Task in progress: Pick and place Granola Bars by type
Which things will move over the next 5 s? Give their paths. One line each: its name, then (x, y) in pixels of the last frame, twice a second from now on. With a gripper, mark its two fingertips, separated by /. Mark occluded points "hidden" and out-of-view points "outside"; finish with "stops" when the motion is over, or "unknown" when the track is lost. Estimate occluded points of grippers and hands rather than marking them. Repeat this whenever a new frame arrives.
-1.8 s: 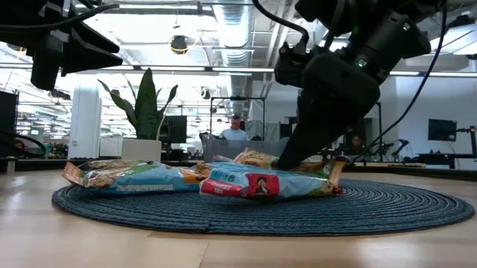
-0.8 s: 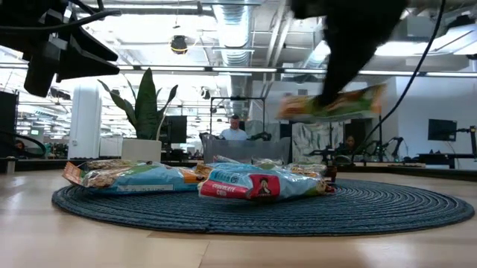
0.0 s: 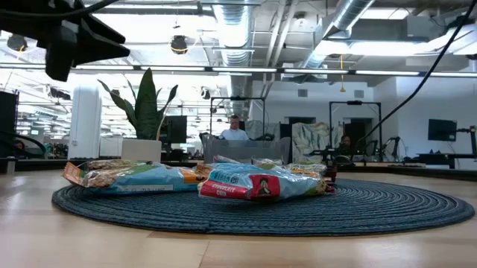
dark blue granola bar: (134, 170) (134, 170) (134, 170) (134, 170) (134, 170) (134, 170) (134, 170) (142, 165) (155, 156) (138, 100) hidden
robot's left gripper: (125, 42)/(128, 55) (129, 40)/(134, 51) (132, 46)/(134, 58) (158, 57)/(138, 56) (171, 134)/(157, 136) (168, 144)/(153, 144) (164, 152)/(148, 153) (163, 171)/(148, 174) (170, 161)/(169, 161) (148, 104)/(148, 104) outside
robot's right gripper: outside outside outside (373, 4)/(376, 11) (392, 2)/(392, 8) outside outside outside outside outside (371, 16)/(372, 20)

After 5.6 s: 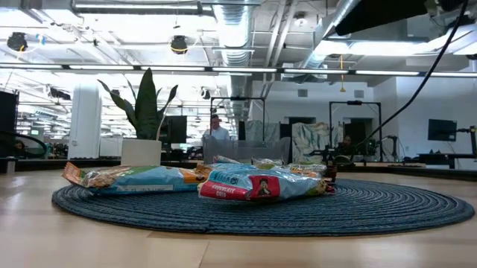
robot's right gripper: (338, 34)/(342, 32) (319, 48)/(325, 45) (253, 80)/(255, 78) (232, 114)/(235, 114) (217, 152)/(219, 149) (231, 161)/(232, 158) (239, 165)/(241, 163) (243, 166)/(243, 165) (242, 159)/(243, 159) (232, 111)/(232, 111) (243, 122)/(243, 122)

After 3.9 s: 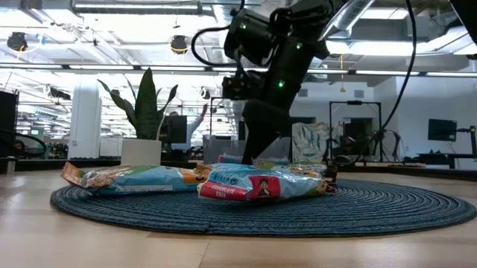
blue and red granola bar: (253, 162) (249, 160) (246, 158) (243, 156) (243, 161) stops
blue and red granola bar: (294, 170) (294, 170) (294, 170) (294, 170) (294, 170) (294, 170) (294, 170) (294, 170) (296, 169) (291, 163) (265, 130)
robot's left gripper: outside outside outside outside (60, 1)/(50, 8) outside (104, 8)/(103, 20) (114, 16)/(116, 29) (119, 20)/(121, 33) stops
robot's right gripper: (243, 163)/(243, 163) (231, 113)/(231, 113) (244, 122)/(244, 122) (238, 122)/(241, 121) (230, 115)/(235, 113) (266, 113)/(271, 113) (293, 144)/(300, 141) (301, 163)/(307, 159) (302, 172)/(307, 167) (305, 169)/(305, 169) (287, 140)/(287, 140)

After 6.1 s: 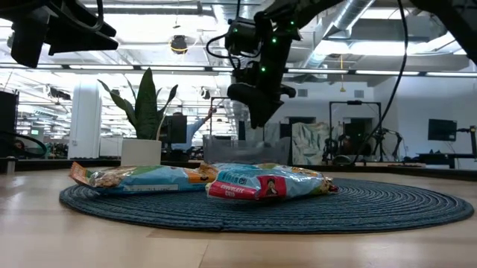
robot's left gripper: (115, 35)/(116, 48) (115, 34)/(117, 46) (119, 23)/(121, 35) (119, 21)/(121, 33) (117, 29)/(119, 41) (113, 31)/(114, 42) (92, 6)/(85, 20) (104, 16)/(79, 28) (129, 36)/(91, 42) (134, 58)/(101, 65) (130, 67)/(97, 73)
robot's right gripper: (252, 128)/(258, 127) (237, 116)/(246, 114) (259, 127)/(267, 125) (264, 150)/(274, 149) (265, 155)/(274, 154) (262, 154)/(272, 152) (264, 157)/(269, 152) (251, 150)/(252, 144) (283, 160)/(289, 152) (270, 157)/(280, 151) (274, 169)/(284, 162)

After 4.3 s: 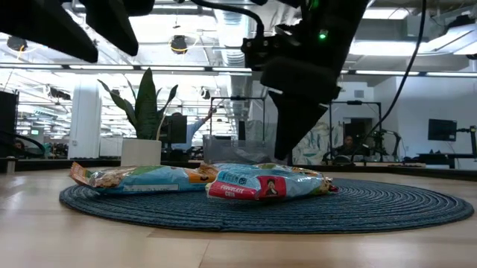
blue and orange granola bar: (286, 175) (287, 175) (288, 174) (290, 168) (344, 124) hidden hidden hidden hidden hidden hidden
robot's left gripper: (136, 50)/(102, 56) (131, 65)/(98, 72) (129, 68)/(97, 75) (129, 70)/(96, 77) (128, 72)/(96, 80) (131, 71)/(100, 79) (162, 59)/(134, 64) (234, 81)/(205, 85) (258, 131)/(228, 146) (261, 158)/(237, 172) (250, 172)/(222, 188)
robot's right gripper: (276, 158)/(284, 151) (270, 158)/(280, 153) (279, 178)/(287, 171) (284, 173)/(285, 173) (324, 123)/(324, 123) outside outside outside outside outside outside

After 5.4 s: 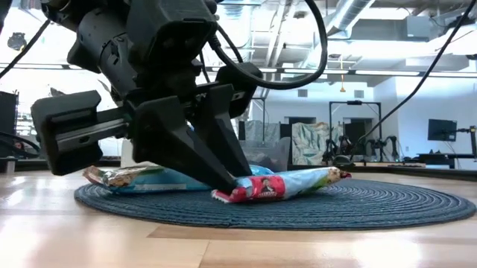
blue and red chocolate chip granola bar: (279, 185) (285, 179) (271, 134) (258, 89) (237, 127) (235, 136) (232, 145) (230, 152) stops
blue and orange granola bar: (155, 179) (178, 176) stops
robot's left gripper: (241, 183)/(228, 192) (250, 179)/(250, 179) (272, 111)/(272, 111) (260, 83)/(260, 83) (232, 119)/(232, 119) (221, 125)/(221, 126) (217, 124)/(213, 129) (219, 110)/(216, 115) (190, 11)/(180, 5) (114, 6)/outside (100, 11)/(81, 6)
robot's right gripper: outside outside outside outside outside outside outside outside (326, 33)/(334, 37) (242, 82)/(251, 83) (231, 119)/(240, 121)

